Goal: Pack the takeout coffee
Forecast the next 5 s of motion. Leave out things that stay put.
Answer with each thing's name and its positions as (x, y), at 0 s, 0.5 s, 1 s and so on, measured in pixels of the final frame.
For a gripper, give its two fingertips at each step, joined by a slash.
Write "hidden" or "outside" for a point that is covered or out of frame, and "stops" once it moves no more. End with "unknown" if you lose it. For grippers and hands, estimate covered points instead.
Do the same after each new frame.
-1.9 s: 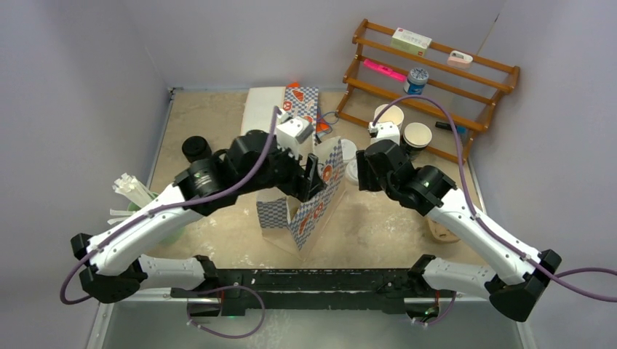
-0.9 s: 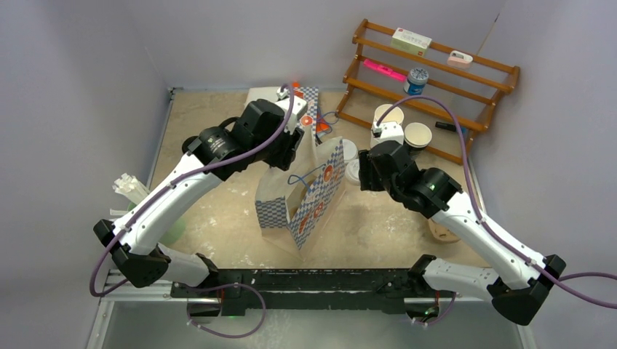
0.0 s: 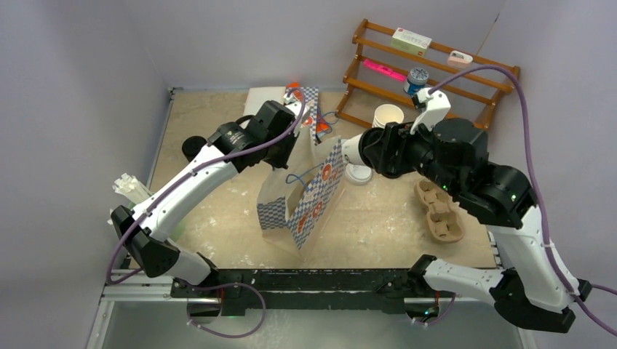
checkered paper bag: (303, 193) (307, 198) (306, 187) (313, 188) (319, 190) (318, 191) (317, 192) (317, 190) (307, 192) (296, 195) (300, 196)
white coffee cup with black lid: (363, 148) (331, 138) (330, 162) (351, 173) (335, 161) (333, 157) (344, 156) (349, 157) (327, 146) (302, 135) (292, 136)
cardboard cup carrier: (303, 199) (312, 204) (307, 193) (313, 191) (325, 203) (320, 198) (321, 195) (324, 195) (311, 196) (297, 196) (298, 192)
robot's left gripper: (286, 158)/(287, 159) (289, 167)/(290, 168) (277, 157)/(278, 157) (291, 160)/(292, 161) (301, 160)/(303, 160) (291, 149)/(306, 154) (320, 113)/(338, 128) (318, 120)/(326, 126) (282, 132)/(283, 132) (268, 153)/(270, 153) (244, 133)/(267, 135)
robot's right gripper: (367, 148)/(392, 143) (327, 132)/(348, 123) (331, 159)/(352, 149) (351, 175)/(372, 164) (335, 161)/(355, 149) (328, 154)/(350, 144) (348, 152)/(372, 145) (349, 153)/(374, 148) (325, 148)/(349, 143) (292, 120)/(315, 115) (284, 125)/(306, 118)

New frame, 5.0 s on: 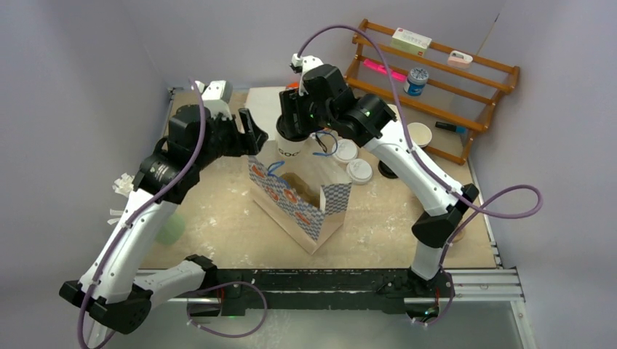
checkered paper bag: (300, 196) (298, 196) (298, 197) (297, 196) (298, 194) (300, 188) (302, 180) (316, 182) (329, 186) (333, 184) (343, 182)
white coffee cup with black lid: (292, 136) (296, 147) (293, 154) (293, 164) (294, 173) hidden hidden hidden (321, 174) (313, 175) (315, 178)
cardboard cup carrier: (298, 192) (295, 194) (294, 195) (295, 195) (298, 197) hidden hidden (329, 195) (325, 189) (330, 198) (335, 200)
robot's left gripper: (244, 134)/(267, 135) (260, 130)/(280, 143) (258, 139)/(275, 151) (262, 145)/(271, 151) (264, 145)/(265, 145) (278, 146)/(279, 146) (286, 133)/(287, 133) (299, 131)/(300, 131) (303, 145)/(304, 145) (302, 149)/(303, 149) (321, 127)/(322, 127)
robot's right gripper: (284, 125)/(306, 118) (292, 139)/(315, 130) (280, 157)/(302, 142) (290, 160)/(311, 144) (289, 167)/(310, 152) (280, 188)/(299, 169) (286, 193)/(306, 177) (304, 167)/(326, 156) (317, 172)/(338, 162) (307, 177)/(327, 165) (304, 180)/(323, 167)

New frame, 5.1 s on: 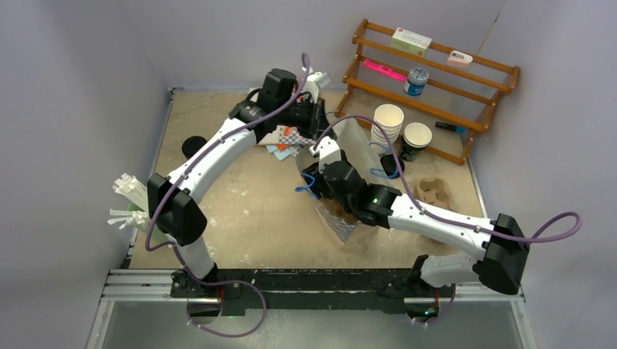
checkered paper bag: (347, 182) (351, 179) (354, 176) (355, 177) (356, 177) (358, 177) (360, 177) (361, 176) (358, 176) (355, 178) (352, 179)
white coffee cup with black lid: (316, 178) (331, 167) (341, 170) (343, 169) (345, 169) (346, 170) (345, 176) (341, 179) (340, 178) stops
cardboard cup carrier: (336, 200) (346, 196) (351, 195) (353, 194) (355, 194) (356, 194) (357, 194) (355, 195) stops
robot's left gripper: (336, 137)/(337, 137) (347, 129)/(348, 130) (350, 128)/(350, 128) (350, 131)/(351, 132) (351, 132)/(352, 132) (350, 127)/(351, 128) (349, 128)/(349, 128) (342, 127)/(343, 127) (341, 128)/(341, 129) stops
robot's right gripper: (311, 179)/(331, 168) (324, 167)/(345, 159) (338, 168)/(360, 161) (340, 166)/(361, 159) (340, 165)/(361, 158) (341, 168)/(362, 161) (341, 173)/(362, 168) (337, 182)/(357, 177) (333, 181)/(352, 175) (334, 181)/(354, 174) (332, 176)/(360, 165)

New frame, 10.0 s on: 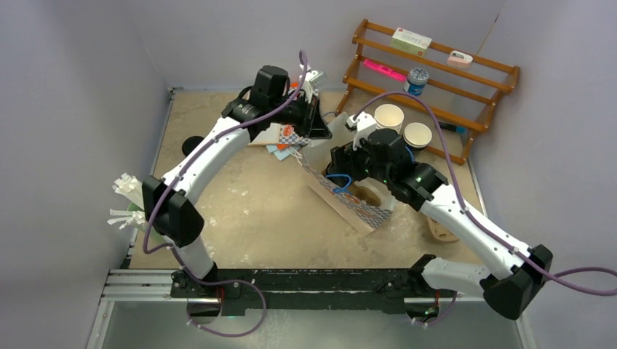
checkered paper bag: (347, 177) (333, 178) (296, 166) (260, 157) stops
white coffee cup with black lid: (338, 175) (323, 178) (284, 172) (251, 159) stops
cardboard cup carrier: (356, 189) (338, 190) (308, 185) hidden hidden hidden hidden hidden hidden hidden hidden
robot's left gripper: (331, 134)/(332, 135) (312, 140)/(313, 140) (251, 129)/(253, 129) (217, 122)/(219, 121) (192, 108)/(219, 101) (205, 101)/(230, 96) (242, 90)/(263, 92) (249, 85)/(270, 88) stops
robot's right gripper: (330, 169)/(354, 156) (317, 167)/(339, 152) (305, 128)/(330, 115) (350, 96)/(376, 100) (398, 112)/(411, 121) (402, 120)/(407, 124) (405, 120)/(405, 120) (402, 113)/(402, 113) (388, 113)/(390, 115) (395, 107)/(408, 121) (430, 132)/(434, 138)

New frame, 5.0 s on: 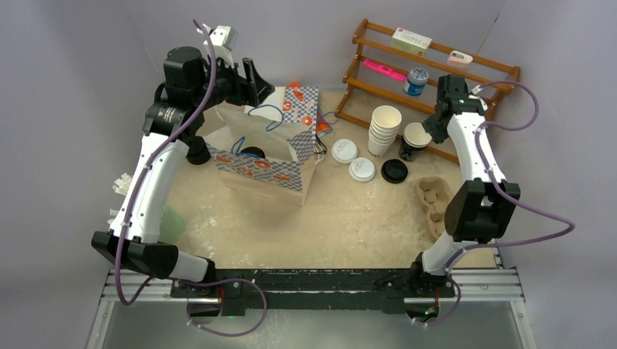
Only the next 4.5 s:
brown paper cup: (415, 139) (415, 138) (415, 136) (417, 133) (419, 137) (386, 189) (358, 190) stops
robot's left gripper: (252, 82)/(273, 87) (253, 84)/(274, 89) (254, 84)/(275, 89) (254, 84)/(275, 89) (266, 86)/(286, 92) (337, 118)/(353, 130) (365, 157)/(372, 177) (360, 189)/(361, 206) (362, 186)/(363, 196) (352, 185)/(355, 192)
robot's right gripper: (429, 133)/(434, 139) (426, 141)/(429, 145) (429, 141)/(429, 141) (434, 133)/(434, 133) (437, 127)/(437, 127) (402, 182)/(402, 182) (370, 177)/(370, 177) (367, 179)/(367, 179) (367, 179)/(367, 179) (364, 178)/(378, 188)

